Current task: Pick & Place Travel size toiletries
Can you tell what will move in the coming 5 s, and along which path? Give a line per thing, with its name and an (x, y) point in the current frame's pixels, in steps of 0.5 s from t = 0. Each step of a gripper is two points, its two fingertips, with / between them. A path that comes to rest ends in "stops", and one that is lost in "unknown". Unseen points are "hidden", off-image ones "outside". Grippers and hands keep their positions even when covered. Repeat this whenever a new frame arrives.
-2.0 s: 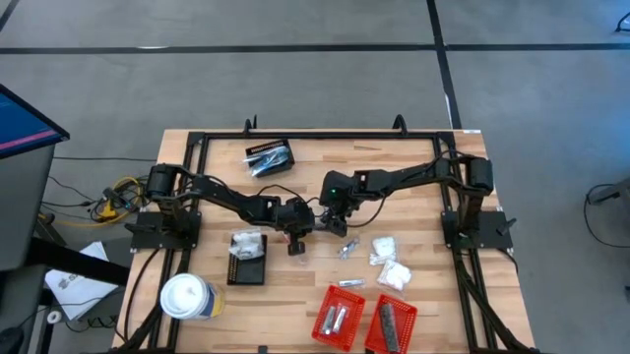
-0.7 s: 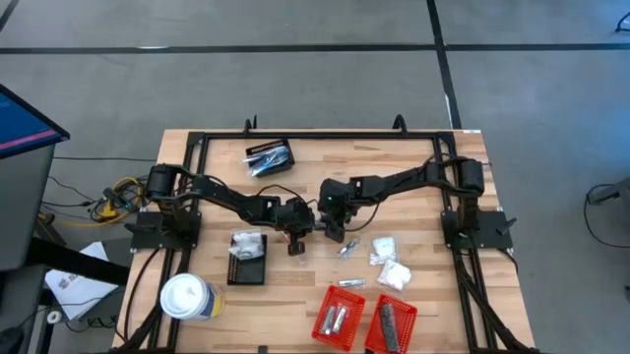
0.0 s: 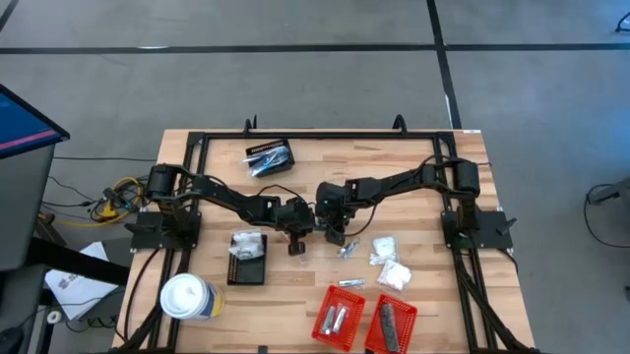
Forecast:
dark wrapped comb: (320, 226) (321, 221) (323, 211) (360, 264) (401, 321) (392, 322) stops
robot's left gripper: (309, 231)/(309, 231) (309, 231)/(309, 231) (309, 237)/(309, 237) (292, 205)/(292, 205) (283, 206)/(283, 206) stops
robot's right gripper: (326, 237)/(326, 231) (331, 227)/(331, 226) (330, 217)/(330, 216) (368, 273)/(368, 273) (413, 346)/(413, 346) (405, 323)/(406, 322) (401, 327)/(401, 326) (387, 325)/(395, 321) (364, 314)/(376, 299) (332, 249)/(342, 232) (326, 240)/(334, 223)

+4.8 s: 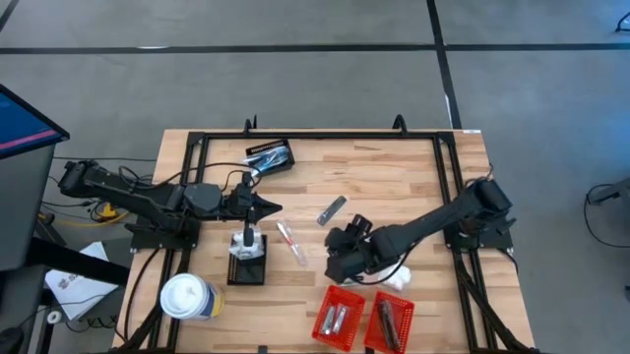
bag of white cotton balls: hidden (383, 250) (383, 250) (383, 250) (383, 250) (383, 250) (380, 246) (372, 238) hidden hidden (371, 235)
bag of white cotton balls: (395, 275) (395, 275) (395, 275) (395, 275) (394, 275) (393, 274) (389, 270) (381, 260) stops
robot's left gripper: (283, 208)/(283, 208) (273, 225)/(273, 225) (279, 225)/(279, 226) (286, 227)/(286, 227) (290, 228)/(290, 228) stops
robot's right gripper: (329, 251)/(338, 235) (322, 240)/(321, 218) (347, 197)/(351, 184) (370, 213)/(378, 205) (387, 271)/(395, 262) (401, 290)/(410, 284) (389, 273)/(395, 269) (369, 239)/(373, 236) (340, 225)/(341, 221) (359, 269)/(360, 265) (393, 278)/(396, 274)

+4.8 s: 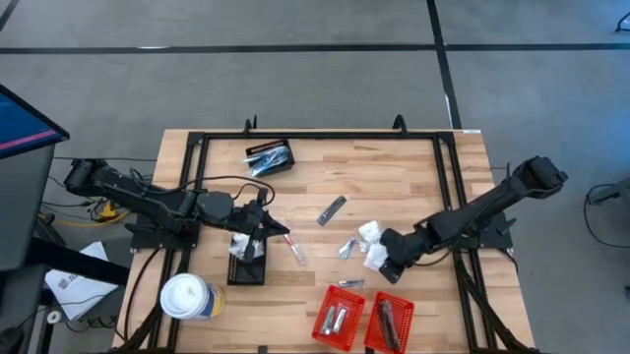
dark wrapped comb: (390, 325) (390, 325) (390, 325) (390, 325) (410, 320) hidden hidden (416, 318) stops
gray wrapped comb: (387, 325) (387, 325) (387, 325) (387, 325) (397, 322) hidden hidden hidden (400, 322) stops
robot's right gripper: (384, 272)/(387, 268) (415, 276)/(418, 271) (417, 259)/(417, 257) (408, 268)/(408, 268) (410, 262)/(410, 262) (406, 261)/(406, 261) (387, 291)/(387, 291) (371, 308)/(371, 308) (368, 323)/(368, 323) (366, 326)/(366, 326) (363, 321)/(363, 321)

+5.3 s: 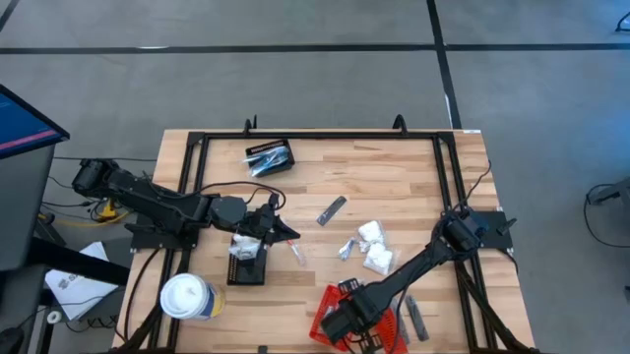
red basket for tubes: (336, 318) (324, 312) stops
small silver tube: (326, 319) (315, 316) (313, 316) hidden (313, 316) stops
robot's left gripper: (300, 238)/(300, 238) (300, 238)/(300, 238) (319, 281)/(319, 281) (350, 325)/(350, 325) (359, 319)/(359, 319) (361, 316)/(361, 316) (367, 315)/(367, 315) (368, 318)/(368, 318) stops
robot's right gripper: (357, 319)/(357, 319) (340, 301)/(340, 301) (367, 300)/(367, 300) (411, 318)/(411, 318) (405, 315)/(405, 315) (396, 313)/(396, 313) (393, 312)/(393, 312) stops

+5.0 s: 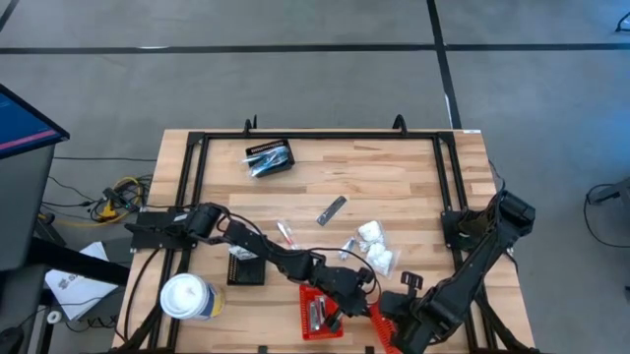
red basket for combs: (387, 329) (385, 330) (382, 327) (379, 325) (379, 325) (379, 325) (376, 323) (373, 320) stops
robot's left gripper: (371, 318)/(371, 318) (370, 318)/(370, 318) (367, 317)/(367, 317) (368, 311)/(368, 311) (369, 309)/(369, 309) (368, 307)/(368, 307) (369, 303)/(369, 303) (371, 304)/(371, 304) (383, 305)/(383, 305) (355, 281)/(355, 281) (315, 255)/(315, 255)
robot's right gripper: (391, 309)/(391, 309) (386, 310)/(386, 310) (384, 310)/(384, 310) (389, 308)/(389, 308) (409, 300)/(409, 300) (417, 330)/(417, 330) (405, 318)/(405, 318) (397, 303)/(397, 303) (418, 306)/(418, 306) (419, 295)/(419, 295) (418, 337)/(418, 337)

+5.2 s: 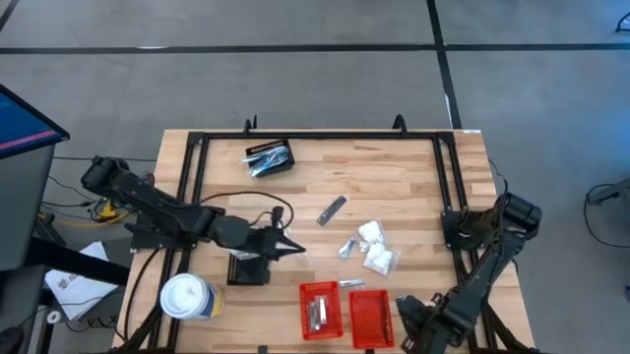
dark wrapped comb: (416, 318) hidden hidden hidden hidden hidden (427, 309) hidden hidden (427, 309) (427, 309)
gray wrapped comb: (407, 320) hidden hidden hidden hidden hidden hidden (402, 291) (402, 291) hidden hidden
bag of white cotton balls: (371, 235) (371, 235) (371, 235) (371, 235) (371, 235) (371, 235) (371, 235) (371, 235) (371, 235) (371, 235) (357, 226)
bag of white cotton balls: (380, 259) (380, 259) (380, 259) (380, 259) (380, 259) (380, 259) (380, 259) (380, 259) (380, 259) (380, 259) (367, 249)
robot's left gripper: (306, 251)/(306, 251) (297, 261)/(297, 261) (296, 264)/(296, 264) stops
robot's right gripper: (420, 332)/(420, 332) (412, 335)/(421, 327) (410, 326)/(422, 319) (412, 323)/(420, 317) (409, 310)/(415, 304) (406, 289)/(412, 284) (402, 287)/(408, 282) (405, 293)/(411, 288) (406, 298)/(407, 297) (398, 290)/(398, 290) (390, 282)/(390, 282)

